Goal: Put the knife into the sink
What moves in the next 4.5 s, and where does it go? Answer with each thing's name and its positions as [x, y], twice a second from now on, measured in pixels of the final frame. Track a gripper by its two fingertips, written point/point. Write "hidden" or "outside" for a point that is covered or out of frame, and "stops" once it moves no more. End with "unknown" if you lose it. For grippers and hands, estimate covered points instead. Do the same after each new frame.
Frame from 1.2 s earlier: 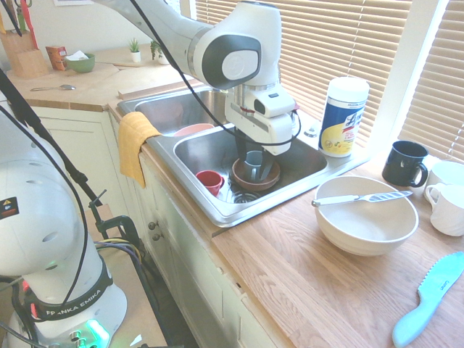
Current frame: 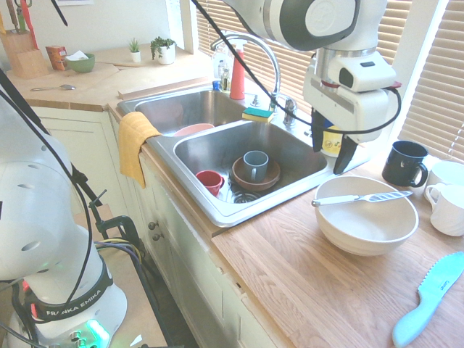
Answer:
white and blue patterned knife: [362, 198] [362, 198] [362, 198] [362, 199] [361, 186] [329, 142] [268, 135] [257, 168] [258, 185] [260, 193]
gripper: [340, 173]/[320, 152] [348, 209]/[329, 183] [349, 214]/[334, 193] [344, 209]/[337, 200] [342, 204]/[340, 202] [316, 136]/[314, 134] [257, 142]/[255, 141] [244, 174]/[242, 173] [254, 190]/[252, 188] [254, 195]/[252, 194]

